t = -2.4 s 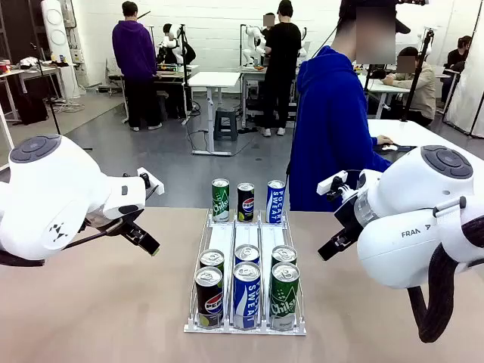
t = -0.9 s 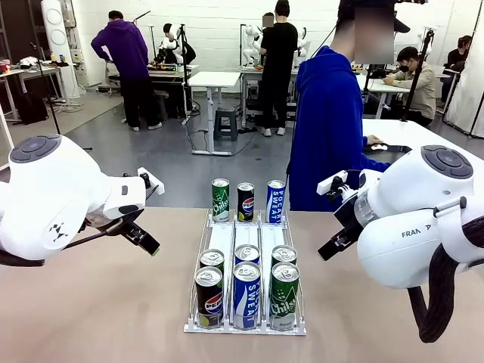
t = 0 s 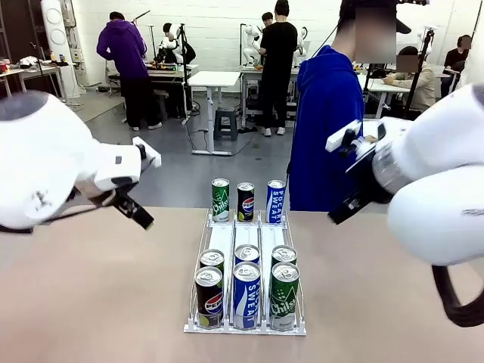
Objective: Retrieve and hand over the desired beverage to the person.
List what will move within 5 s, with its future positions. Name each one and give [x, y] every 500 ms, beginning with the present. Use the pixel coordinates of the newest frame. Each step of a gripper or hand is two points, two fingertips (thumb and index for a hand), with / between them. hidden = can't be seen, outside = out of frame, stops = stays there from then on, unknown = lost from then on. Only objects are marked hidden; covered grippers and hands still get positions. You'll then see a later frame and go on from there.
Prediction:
black tray: hidden [402, 161] [395, 156] [389, 150] [360, 151] [331, 152] [302, 153] [283, 151] [263, 150] [250, 149] [243, 150]
hand on the left: outside [423, 175]/[417, 180] [411, 168]/[405, 172] [400, 162]/[393, 167] [353, 158]/[348, 163] [306, 154]/[302, 159] [259, 150]/[257, 155] [235, 143]/[233, 149] [211, 137]/[209, 142] [194, 136]/[191, 142] [185, 139]/[182, 145]
hand on the right: [373, 141]/[378, 141] [375, 142]/[382, 144] [368, 138]/[374, 141] [366, 132]/[374, 133] [353, 135]/[361, 138] [341, 138]/[348, 144] [328, 141]/[335, 149] [322, 143]/[327, 150] [316, 144]/[319, 152] [306, 143]/[309, 150] [296, 142]/[301, 149]
robot's left gripper: [149, 222]/[125, 203] [133, 160]/[104, 138] [134, 162]/[106, 140] [73, 129]/[74, 129] [13, 103]/[15, 111] outside stops
robot's right gripper: [361, 194]/[333, 215] [400, 147]/[370, 170] [401, 146]/[371, 168] [446, 144]/[429, 150] outside outside stops

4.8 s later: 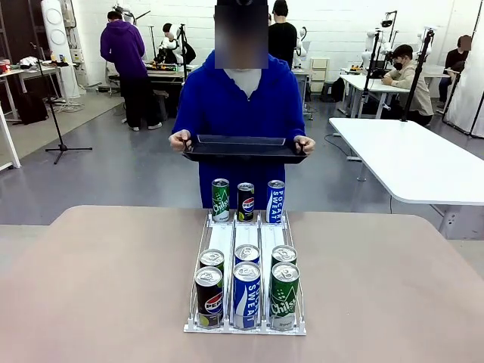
black tray: [244, 149] [242, 150] [240, 151] [238, 151] [239, 152] [240, 154] [240, 156] [241, 157] stops
blue Pocari Sweat can: [275, 202] [275, 202] [275, 202] [275, 202] [275, 202] [275, 202] [276, 187] [279, 136] [279, 128] [276, 165] [273, 197]
hand on the left: [186, 138]/[184, 144] [186, 142]/[183, 149] [186, 145]/[183, 153] [185, 146]/[181, 153] [187, 148]/[182, 154] [189, 150]/[185, 156] stops
hand on the right: [298, 141]/[302, 149] [296, 143]/[300, 150] [295, 144]/[299, 151] [295, 145]/[298, 152] [286, 154]/[296, 163] [271, 172]/[287, 183] [269, 168]/[281, 176] [271, 117]/[286, 121] [271, 110]/[287, 112] [267, 147]/[283, 151] [269, 173]/[285, 181]

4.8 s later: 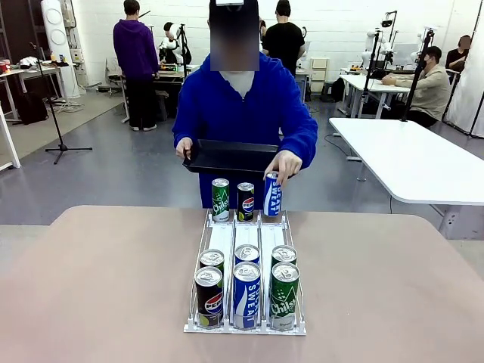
black tray: [239, 159] [238, 160] [240, 160] [242, 160] [244, 158] [251, 154] [256, 152] [259, 151] stops
hand on the right: [265, 177]/[279, 182] [276, 168]/[293, 180] [284, 165]/[296, 173] [291, 162]/[297, 167] [293, 159]/[299, 165] [299, 155]/[306, 161] [303, 153]/[309, 158] stops
robot's left gripper: outside outside outside [110, 150]/[91, 145] [213, 193]/[173, 185] [243, 215]/[201, 208] [247, 218]/[205, 212] [247, 218]/[206, 213] [262, 242]/[217, 241] [263, 265]/[218, 262] [265, 277]/[221, 271]

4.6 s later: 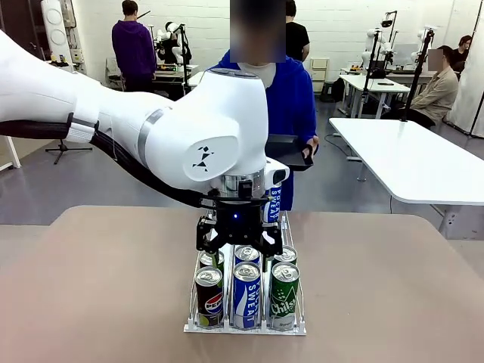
black tray: [259, 151] [260, 151] [260, 151] [260, 152] [260, 152] [260, 151] [258, 149] [257, 147] [252, 166] [247, 185] [246, 191]
blue Pocari Sweat can: [247, 296] [247, 296] [247, 296] [246, 295] [245, 295] [247, 266] [248, 207] [244, 183] [245, 181] [247, 180] [244, 177]
blue Pocari Sweat can: [247, 276] [247, 276] [247, 276] [247, 276] [247, 276] hidden [247, 296] stops
hand on the left: outside outside outside outside outside outside [202, 137]/[198, 145] [199, 140]/[196, 150] [189, 154]/[184, 168] [178, 167]/[173, 186] [175, 175]/[170, 194]
hand on the right: [306, 152]/[312, 157] [306, 152]/[312, 157] [306, 152]/[312, 157] [307, 152]/[312, 157] [307, 153]/[312, 157] [307, 152]/[313, 157] [310, 150]/[316, 157] [316, 147]/[320, 157] [318, 158]/[320, 174] [321, 169]/[321, 191] [321, 173]/[320, 195]
robot's left gripper: [264, 269]/[219, 265] [265, 278]/[221, 272] [262, 279]/[222, 274] [259, 281]/[230, 277] [259, 281]/[232, 277] [263, 258]/[234, 255] [264, 183]/[229, 182] [260, 154]/[225, 154] [264, 154]/[230, 153] stops

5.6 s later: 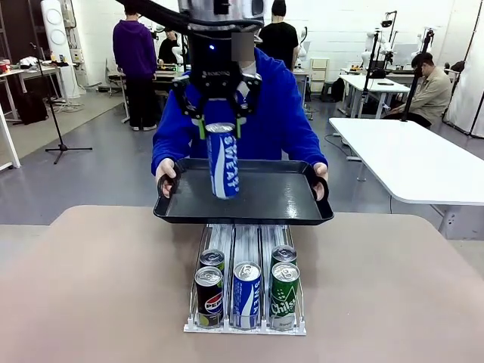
black tray: [244, 192] [248, 193] [248, 191] [249, 189] [248, 188] [249, 178] [254, 150] [258, 149] [254, 157] [256, 160] [258, 160]
blue Pocari Sweat can: [223, 161] [191, 137] [192, 150] [195, 166] [195, 167] [198, 155] [209, 130] [218, 133] [218, 142] [219, 146] [221, 147]
hand on the left: [173, 175]/[167, 195] [172, 171]/[172, 194] [166, 172]/[173, 191] [166, 171]/[175, 188] [166, 170]/[175, 188] [170, 160]/[178, 176] [182, 139]/[190, 148] [194, 143]/[202, 150] [194, 151]/[201, 158] [195, 154]/[203, 161] [198, 154]/[205, 161]
hand on the right: [320, 174]/[318, 197] [327, 177]/[324, 200] [328, 176]/[325, 199] [329, 175]/[325, 197] [326, 172]/[323, 194] [324, 163]/[322, 185] [321, 140]/[319, 157] [317, 140]/[315, 154] [307, 150]/[305, 163] stops
robot's left gripper: [236, 137]/[207, 137] [202, 116]/[177, 118] [203, 135]/[179, 136] [208, 148]/[183, 148] [213, 146]/[177, 146] [213, 144]/[173, 143] [189, 136]/[139, 130] [136, 156]/[88, 151] [137, 159]/[90, 152] [136, 157]/[89, 150] [55, 115]/[33, 121]

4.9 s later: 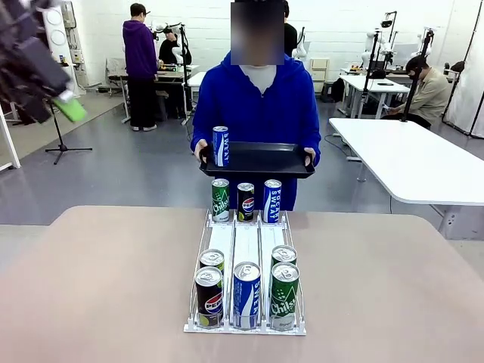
black tray: [258, 160] [258, 160] [256, 160] [256, 160] [256, 161] [255, 161] [255, 161] [255, 161] [254, 162] [253, 162] [246, 162]
blue Pocari Sweat can: [221, 147] [221, 147] [220, 147] [219, 148] [219, 150] [218, 149] [218, 149] [218, 149] [218, 150] [216, 150] [211, 150]
green Chilsung Cider can: [221, 200] [221, 200] [221, 200] [221, 200] [221, 200] [219, 174] [217, 147] [218, 163] [221, 198] stops
hand on the left: [197, 154]/[205, 161] [197, 153]/[203, 161] [190, 148]/[191, 162] [209, 164]/[203, 177] [228, 181]/[214, 192] [227, 154]/[212, 164] [226, 127]/[209, 135] [227, 143]/[211, 152] [221, 174]/[211, 187] [185, 154]/[191, 171] [187, 157]/[191, 167]
hand on the right: [306, 150]/[307, 164] [307, 150]/[308, 164] [306, 150]/[306, 164] [306, 151]/[306, 165] [306, 152]/[306, 166] [306, 152]/[306, 166] [306, 153]/[306, 166] [305, 153]/[305, 166] [305, 153]/[305, 166] [303, 152]/[303, 166] [298, 154]/[297, 167]
robot's left gripper: [75, 119]/[48, 122] [6, 118]/outside outside stops

